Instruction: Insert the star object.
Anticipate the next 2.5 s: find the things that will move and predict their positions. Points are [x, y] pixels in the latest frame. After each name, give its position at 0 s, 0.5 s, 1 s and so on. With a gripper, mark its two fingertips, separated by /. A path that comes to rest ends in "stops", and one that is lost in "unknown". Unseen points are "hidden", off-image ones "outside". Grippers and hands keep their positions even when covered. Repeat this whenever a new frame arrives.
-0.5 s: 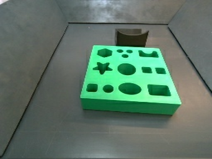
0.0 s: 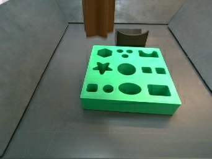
brown star-shaped peg: [99, 14] [100, 28] [101, 41] [102, 52] [102, 55] [100, 60]
green block with shaped holes: [129, 79] [129, 79] [129, 79] [128, 78] [125, 75] [124, 74]
robot gripper: outside outside outside [94, 49]/[114, 53] [94, 54]/[112, 57] [92, 59]/[109, 62]

